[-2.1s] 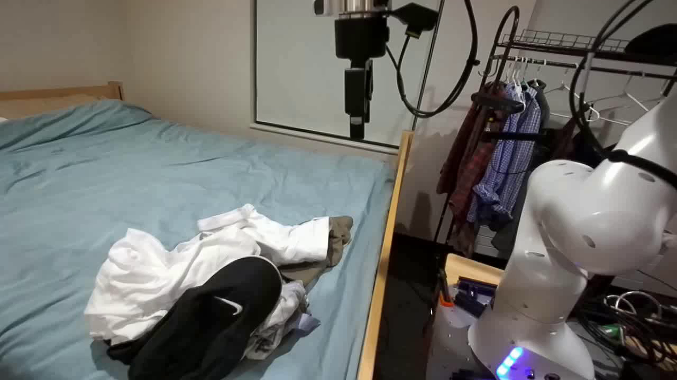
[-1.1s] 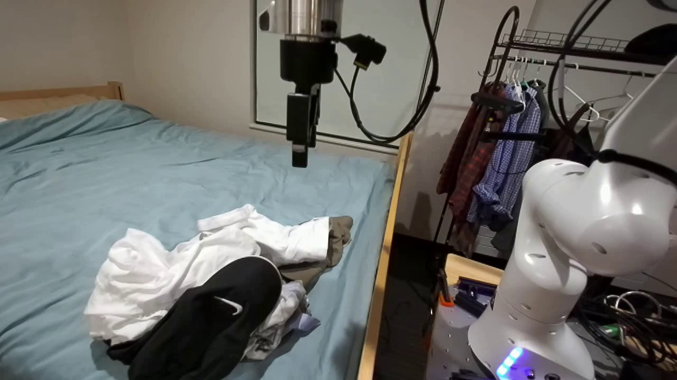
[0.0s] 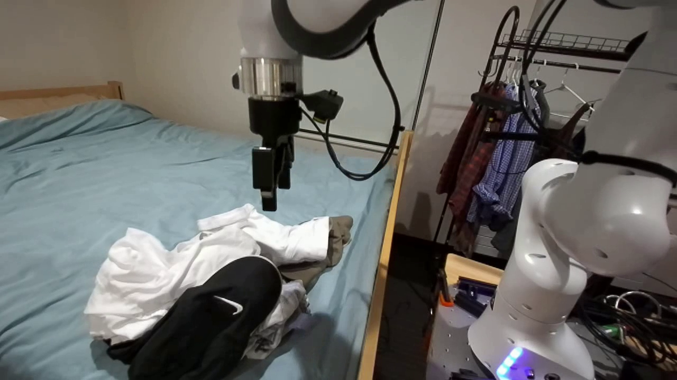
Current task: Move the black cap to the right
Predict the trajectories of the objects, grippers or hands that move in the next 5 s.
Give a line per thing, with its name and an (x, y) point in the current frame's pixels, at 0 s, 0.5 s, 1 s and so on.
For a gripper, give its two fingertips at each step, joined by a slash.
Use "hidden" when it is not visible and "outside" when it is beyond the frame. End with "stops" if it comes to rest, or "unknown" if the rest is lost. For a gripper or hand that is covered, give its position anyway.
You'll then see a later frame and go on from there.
black cap: (204, 322) (204, 322) (204, 324) (204, 328) (204, 332) (208, 336) (208, 333) (202, 310) (212, 232) (236, 167) (251, 156)
gripper: (285, 188)/(272, 208) (276, 230)/(258, 248) (276, 256)/(262, 273) (267, 262)/(257, 280) (253, 274)/(246, 287) (252, 286)/(249, 291) (248, 286)/(247, 287) (245, 258)/(246, 260) (252, 178)/(252, 179) (283, 124)/(282, 124) (286, 123)/(284, 123)

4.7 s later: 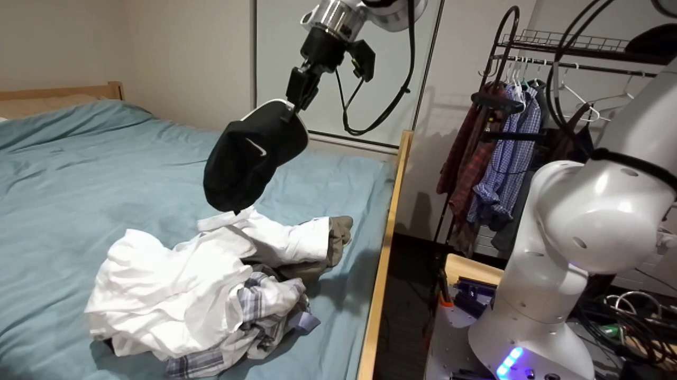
black cap: (251, 155) (252, 156) (248, 146) (244, 135) (238, 143) (256, 168) (265, 174) (266, 173) (268, 176) (273, 181) (282, 192)
gripper: (286, 123)/(285, 123) (286, 124)/(285, 123) (296, 107)/(295, 105) (296, 101)/(296, 98) (285, 104)/(285, 101) (297, 147)/(296, 144) (301, 147)/(300, 145) (304, 133)/(303, 131) (302, 140)/(301, 138) (296, 160)/(295, 158) (307, 172)/(306, 170)

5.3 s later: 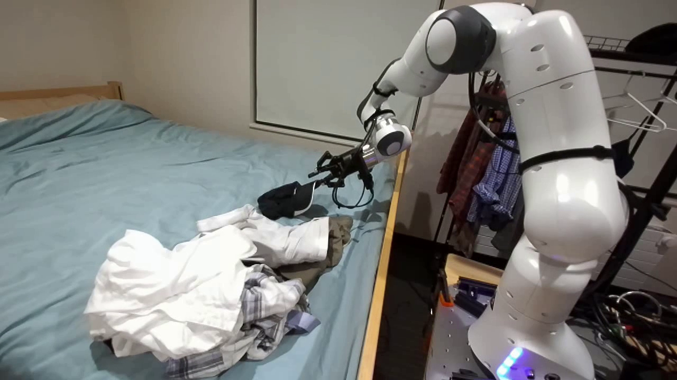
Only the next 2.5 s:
gripper: (313, 185)/(309, 178) (336, 194)/(326, 177) (340, 165)/(329, 144) (326, 148)/(311, 129) (342, 160)/(324, 155) (340, 171)/(319, 180)

